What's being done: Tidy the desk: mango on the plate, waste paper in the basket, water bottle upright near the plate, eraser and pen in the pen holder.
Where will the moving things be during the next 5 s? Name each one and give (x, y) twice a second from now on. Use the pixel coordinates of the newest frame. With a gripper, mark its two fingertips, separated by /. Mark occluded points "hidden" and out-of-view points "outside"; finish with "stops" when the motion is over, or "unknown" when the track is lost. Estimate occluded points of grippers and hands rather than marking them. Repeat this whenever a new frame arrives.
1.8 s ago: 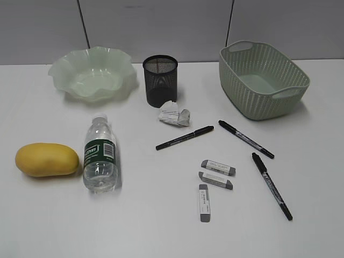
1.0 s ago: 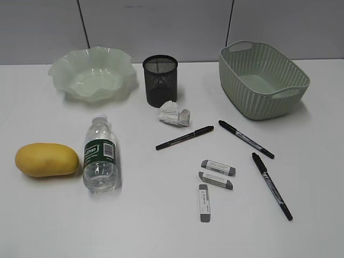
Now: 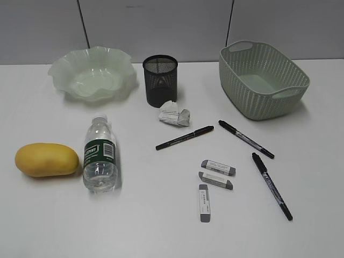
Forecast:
yellow mango: (47, 160) (47, 160) (47, 160) (47, 160) (47, 160) (47, 160) (47, 160) (46, 163) (36, 145) (24, 118) (43, 3)
robot's left gripper: outside outside outside outside (19, 85)/(26, 111) (54, 135)/(54, 158) (57, 141)/(55, 165) (59, 147)/(58, 171) (60, 150)/(59, 173) (28, 104)/(33, 127) outside

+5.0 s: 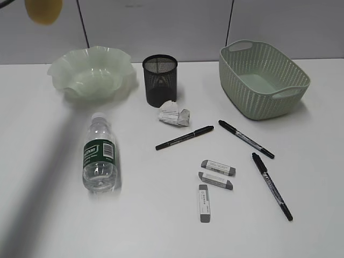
yellow mango: (43, 3) (69, 23) (76, 42) (83, 60) (90, 78) stops
robot's left gripper: outside (56, 3)/(80, 4) (72, 28)/(96, 31) (66, 14)/(89, 27) (8, 20)/(34, 28) outside outside stops

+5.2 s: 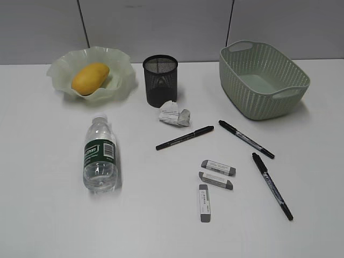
crumpled white paper: (174, 114) (174, 114) (174, 114) (174, 114) (174, 114) (174, 114) (174, 114) (174, 114) (174, 114) (176, 112) (181, 102)
robot's right gripper: outside outside outside outside (295, 7)/(319, 4) (177, 78)/(196, 71) (175, 103)/(190, 94) (179, 113)/(190, 100) (179, 116)/(190, 103) (182, 122)/(190, 112) (190, 117)/(190, 117)

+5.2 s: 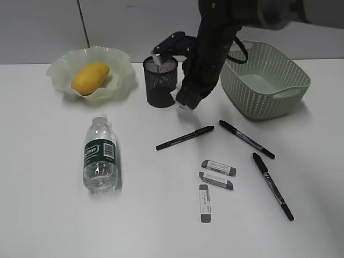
crumpled white paper: (184, 97) (195, 38) (258, 22) (257, 54) (256, 87) stops
robot's right gripper: (191, 104)/(191, 103) (207, 49)/(208, 48) (266, 29)/(266, 29) (258, 36)/(259, 35) (248, 60)/(265, 54) (266, 62)/(290, 57) (333, 31)/outside outside outside stops

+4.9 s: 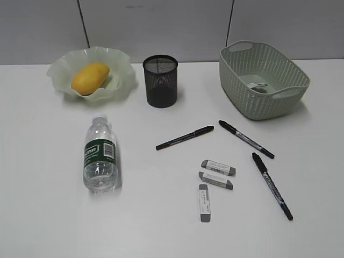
clear water bottle with green label: (100, 155) (100, 155) (100, 155) (100, 155) (100, 155) (100, 155) (100, 155) (100, 155) (100, 155) (96, 147) (90, 136)
robot's left gripper: outside outside outside outside outside outside outside (72, 135)/(107, 128) (82, 140)/(114, 136) (84, 149)/(115, 146) (80, 135)/(106, 133)

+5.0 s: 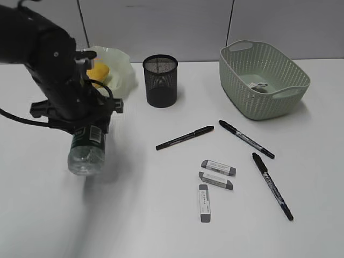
clear water bottle with green label: (89, 135) (54, 95) (37, 85) (41, 89) (49, 90) (54, 95) (55, 102) (52, 108) stops
robot's left gripper: (78, 130)/(105, 128) (46, 89)/(71, 86) (18, 67)/(42, 67) (34, 88)/(56, 90) (41, 85)/(63, 86) (48, 90)/(69, 91) (45, 102)/(70, 104) (20, 118)/(49, 122) outside/(14, 127) outside outside

